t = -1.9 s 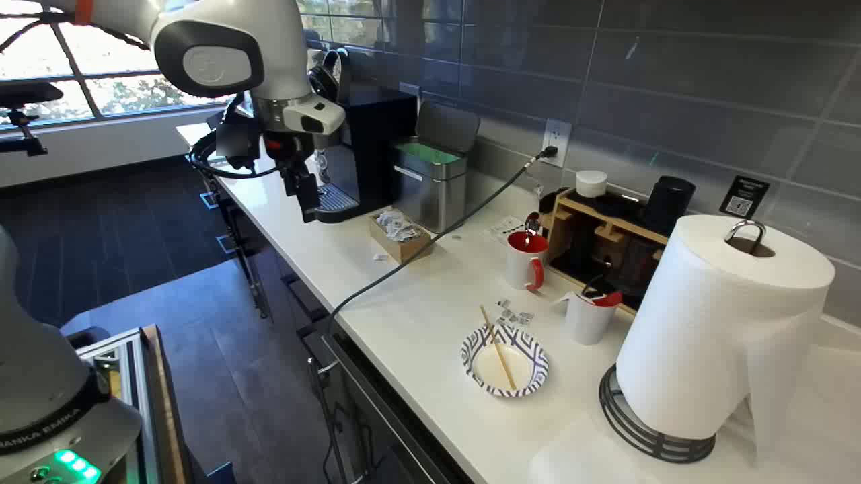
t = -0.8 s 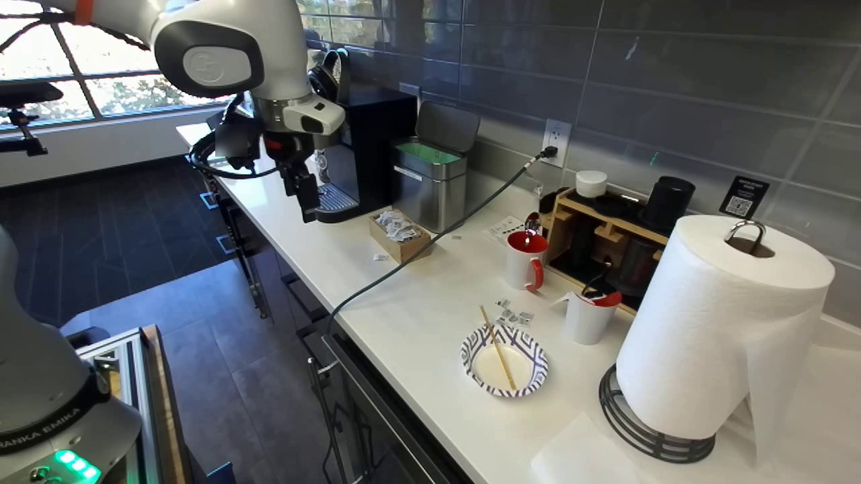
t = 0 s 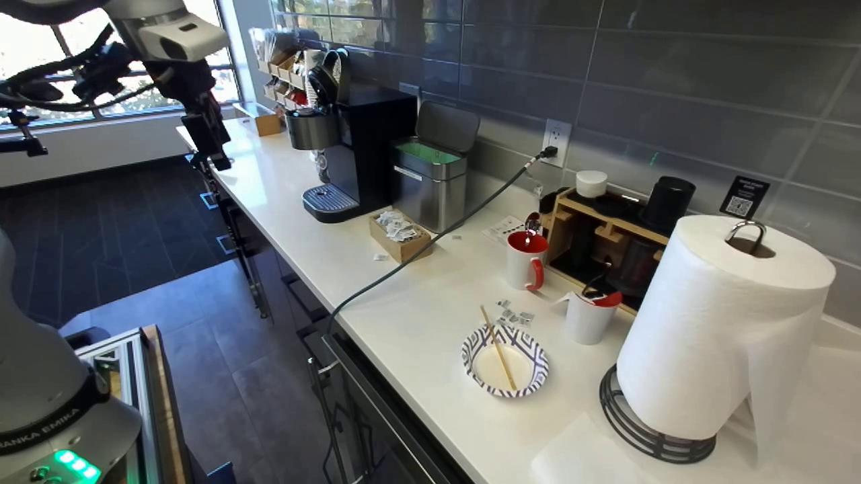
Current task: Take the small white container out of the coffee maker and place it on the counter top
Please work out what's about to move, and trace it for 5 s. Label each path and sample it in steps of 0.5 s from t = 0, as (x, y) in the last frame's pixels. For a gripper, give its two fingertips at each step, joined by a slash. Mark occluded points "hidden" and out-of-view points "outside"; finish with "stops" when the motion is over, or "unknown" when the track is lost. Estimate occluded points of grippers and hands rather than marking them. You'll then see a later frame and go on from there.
gripper: (230, 170)/(228, 145) (233, 176)/(232, 150) (242, 161)/(237, 139) (252, 115)/(233, 104) (275, 90)/(256, 82) (269, 85)/(251, 76) (272, 84)/(266, 76) (273, 79)/(269, 77) (281, 99)/(274, 96) (283, 96)/(276, 92) (302, 94)/(288, 90)

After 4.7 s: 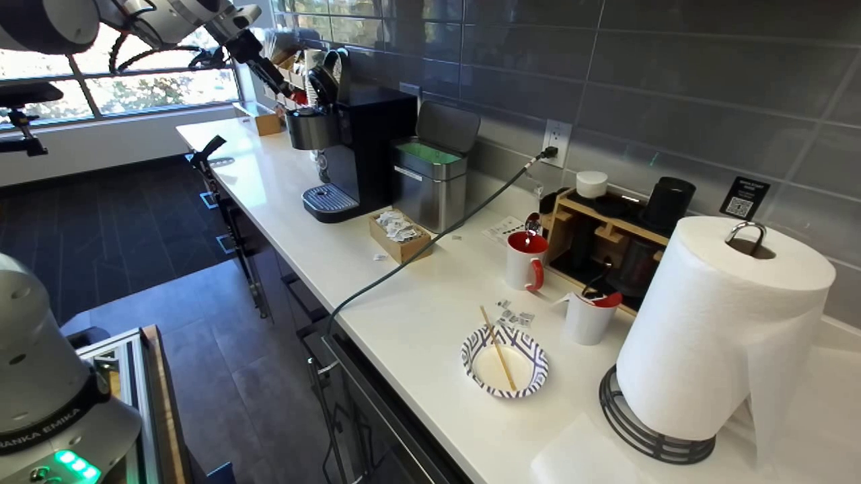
gripper: (291, 94)/(281, 91) (303, 98)/(290, 94) (286, 97)/(276, 91) (292, 106)/(285, 97) (298, 107)/(289, 99) (298, 106)/(289, 98) (303, 108)/(293, 100) (313, 105)/(303, 99) (315, 108)/(306, 103) stops

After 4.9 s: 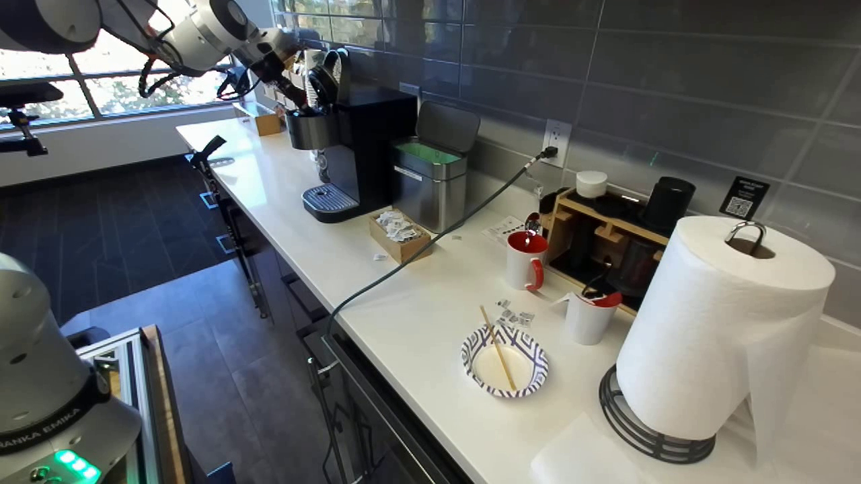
small white coffee pod: hidden hidden (297, 95) (278, 90) (276, 105) (281, 111) (291, 138) (297, 194) (294, 245) (299, 254) (306, 258)
gripper: (312, 112)/(305, 107) (314, 109)/(308, 105) (303, 86)/(296, 82) (281, 81)/(277, 78) (284, 101)/(283, 97) (285, 101)/(284, 97) (295, 130)/(298, 124) (298, 197)/(305, 188) (290, 245)/(305, 236) (291, 257)/(310, 249) (297, 258)/(317, 248)

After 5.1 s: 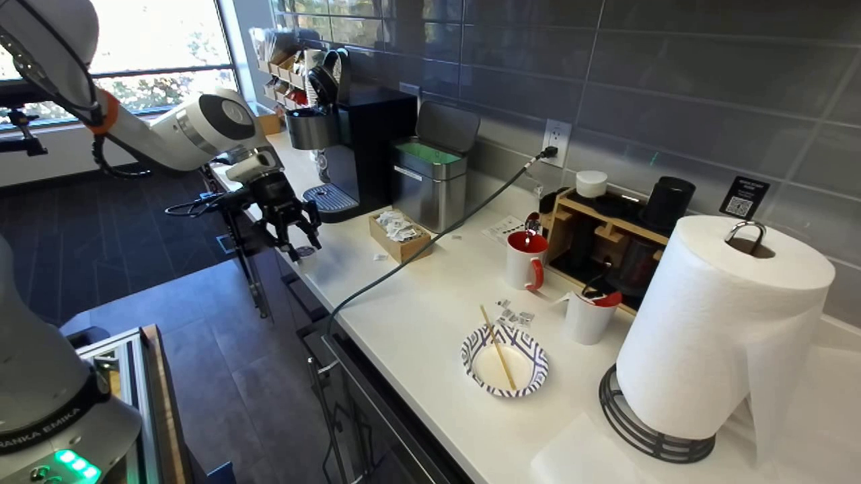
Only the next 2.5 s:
small white coffee pod: (307, 258) (319, 262) (332, 265) (340, 268) stops
gripper: (300, 259)/(319, 249) (317, 266)/(336, 255) (330, 265)/(348, 254) (332, 267)/(353, 254) (328, 250)/(355, 232) (321, 212)/(337, 189)

